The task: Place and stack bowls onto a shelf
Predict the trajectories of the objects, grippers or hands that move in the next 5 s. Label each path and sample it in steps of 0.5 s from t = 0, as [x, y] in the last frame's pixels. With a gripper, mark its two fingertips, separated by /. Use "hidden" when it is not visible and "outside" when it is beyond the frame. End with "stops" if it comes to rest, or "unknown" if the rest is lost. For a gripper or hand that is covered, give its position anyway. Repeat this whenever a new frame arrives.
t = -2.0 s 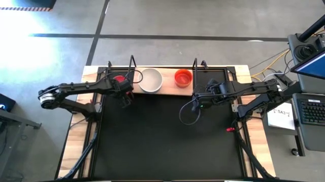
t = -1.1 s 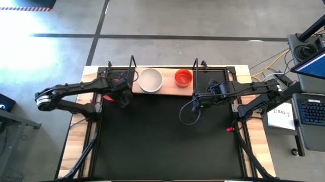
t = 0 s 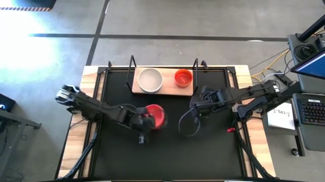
large red bowl: [154, 117] [158, 120] [163, 123] [162, 123] [161, 123] [162, 122] [162, 118] [160, 101] [157, 81] [153, 78] [151, 80]
left gripper: [149, 121]/[147, 124] [153, 124]/[151, 127] [157, 127]/[155, 129] [151, 123]/[149, 128] [146, 117]/[144, 125] [142, 112]/[140, 120] [139, 108]/[136, 117] [135, 105]/[132, 114] [133, 103]/[130, 112] stops
right gripper: [198, 101]/[196, 108] [193, 115]/[193, 122] [188, 128]/[190, 136] [180, 127]/[182, 135] [173, 127]/[175, 134] [168, 126]/[170, 131] [167, 123]/[169, 125] [165, 107]/[167, 110] [160, 88]/[162, 90] [157, 85]/[159, 87] [155, 84]/[159, 89]

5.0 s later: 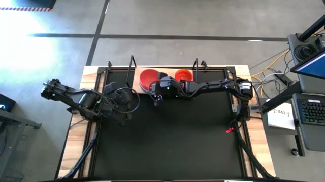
left gripper: [132, 102]/[129, 111] [132, 102]/[129, 111] [122, 95]/[124, 101] [125, 98]/[127, 102] [128, 100]/[129, 105] [129, 101]/[129, 106] [128, 101]/[129, 106] [128, 100]/[129, 105] [125, 98]/[125, 102] stops
right gripper: [155, 84]/[159, 89] [164, 81]/[167, 87] [189, 85]/[188, 93] [195, 97]/[192, 104] [194, 103]/[193, 108] [196, 104]/[195, 109] [197, 105]/[196, 110] [198, 104]/[197, 109] [201, 100]/[201, 105] [211, 94]/[210, 97] [215, 91]/[215, 93]

